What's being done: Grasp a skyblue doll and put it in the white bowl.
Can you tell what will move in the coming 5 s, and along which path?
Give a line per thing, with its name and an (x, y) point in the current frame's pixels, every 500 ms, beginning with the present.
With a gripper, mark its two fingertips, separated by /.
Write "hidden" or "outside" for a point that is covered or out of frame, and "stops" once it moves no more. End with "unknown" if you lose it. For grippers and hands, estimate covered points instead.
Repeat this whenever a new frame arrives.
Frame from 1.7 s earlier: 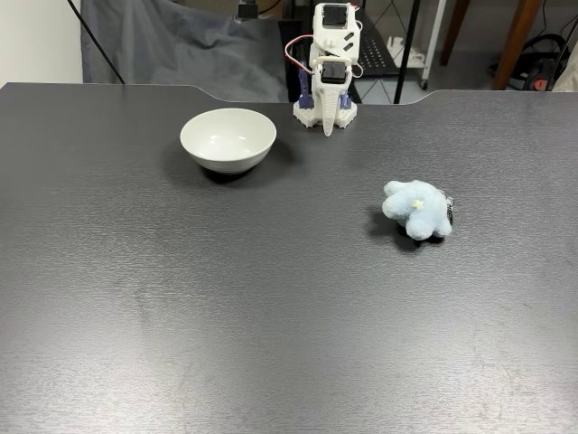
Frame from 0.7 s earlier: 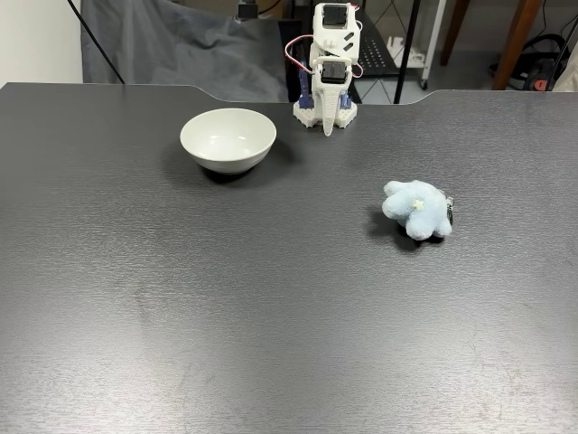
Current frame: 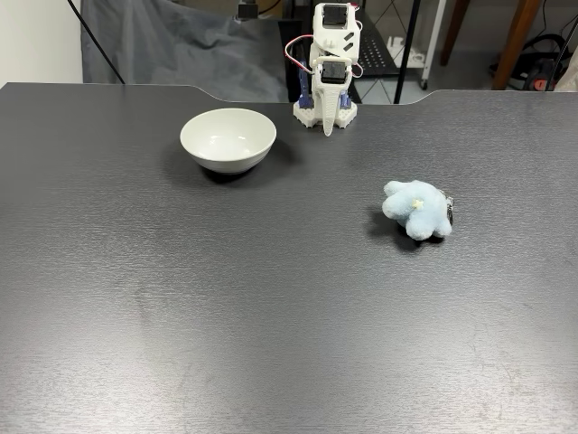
gripper: (327, 137)/(327, 137) (327, 137)/(327, 137) (327, 137)/(327, 137) (337, 133)/(337, 133) (374, 24)/(374, 24) (379, 18)/(379, 18) (400, 62)/(400, 62) (430, 133)/(430, 133) (430, 135)/(439, 138) (405, 130)/(455, 158) (387, 164)/(437, 210)

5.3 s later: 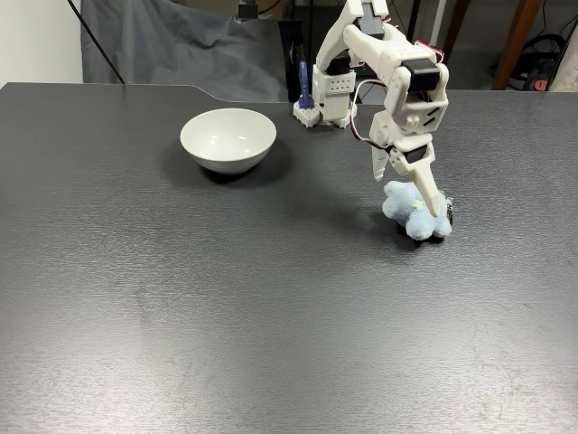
sky-blue plush doll: (417, 209) (417, 209) (417, 209) (417, 209) (414, 207) (407, 183) (426, 105) (347, 31) (208, 45) (224, 88) (233, 106)
gripper: (382, 175)/(429, 226) (405, 172)/(461, 217) (406, 173)/(463, 217) (396, 186)/(448, 234) (392, 191)/(439, 238) (393, 198)/(406, 211) (435, 105)/(454, 104) (321, 57)/(325, 49) (205, 62)/(192, 59) (231, 96)/(219, 103) (237, 100)/(226, 108)

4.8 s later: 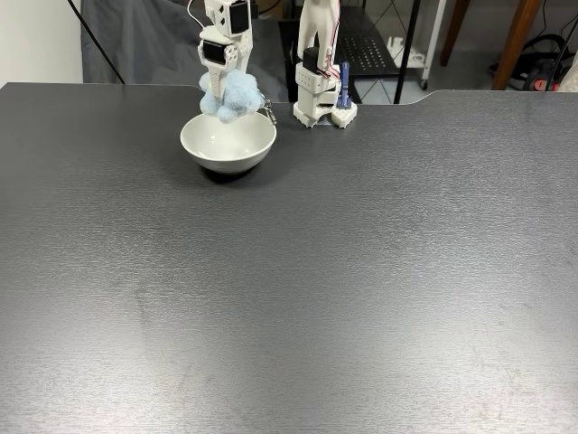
sky-blue plush doll: (231, 95) (235, 122) (238, 138) stops
gripper: (236, 99)/(225, 107) (251, 105)/(233, 129) (260, 103)/(235, 143) (258, 52)/(247, 47) (321, 29)/(322, 3) (329, 15)/(329, 11) (339, 46)/(339, 46) (330, 128)/(330, 128) (329, 136)/(329, 136) stops

